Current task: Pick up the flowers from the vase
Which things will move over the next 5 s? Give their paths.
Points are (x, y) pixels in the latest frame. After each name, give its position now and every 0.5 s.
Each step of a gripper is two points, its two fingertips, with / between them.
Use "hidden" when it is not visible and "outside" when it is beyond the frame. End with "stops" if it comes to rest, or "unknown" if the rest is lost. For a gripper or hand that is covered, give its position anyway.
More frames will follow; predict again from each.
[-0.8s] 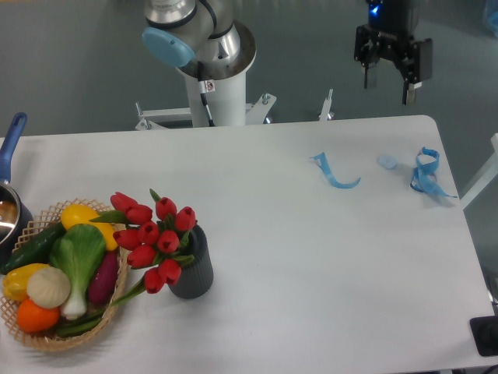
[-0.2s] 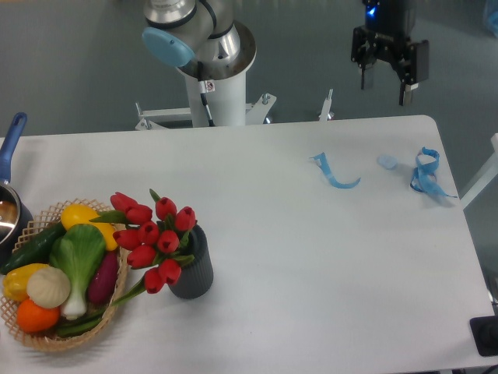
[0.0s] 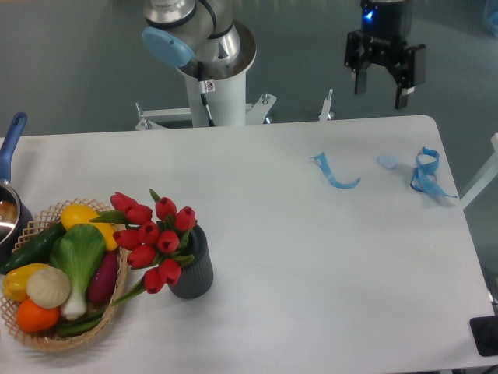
red tulip bouquet: (155, 240) (155, 240) (155, 240) (155, 240) (155, 240) (155, 240) (155, 240) (155, 240) (153, 240) (151, 240) (150, 227)
gripper: (399, 106)/(362, 92) (382, 120)/(338, 109) (343, 153)/(299, 137) (308, 179)/(265, 158) (264, 200)/(224, 173) (226, 230)/(193, 198) (211, 247)/(181, 212) (187, 255)/(158, 219) (180, 255)/(160, 229) (174, 251)/(163, 237) (171, 242)/(159, 229)

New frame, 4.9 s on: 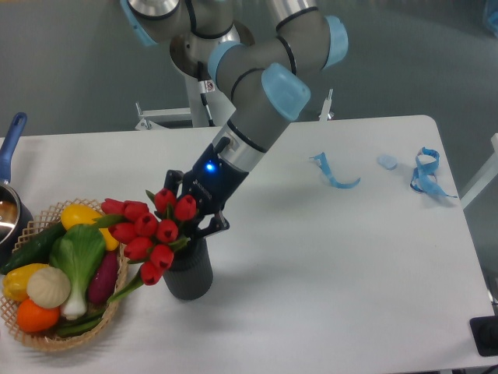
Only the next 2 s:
red tulip bouquet: (150, 234) (148, 204) (157, 163) (225, 130) (295, 127)
gripper: (174, 248)/(162, 234) (170, 226)/(156, 213) (166, 189)/(148, 175) (225, 152)/(203, 139) (350, 174)/(327, 166)

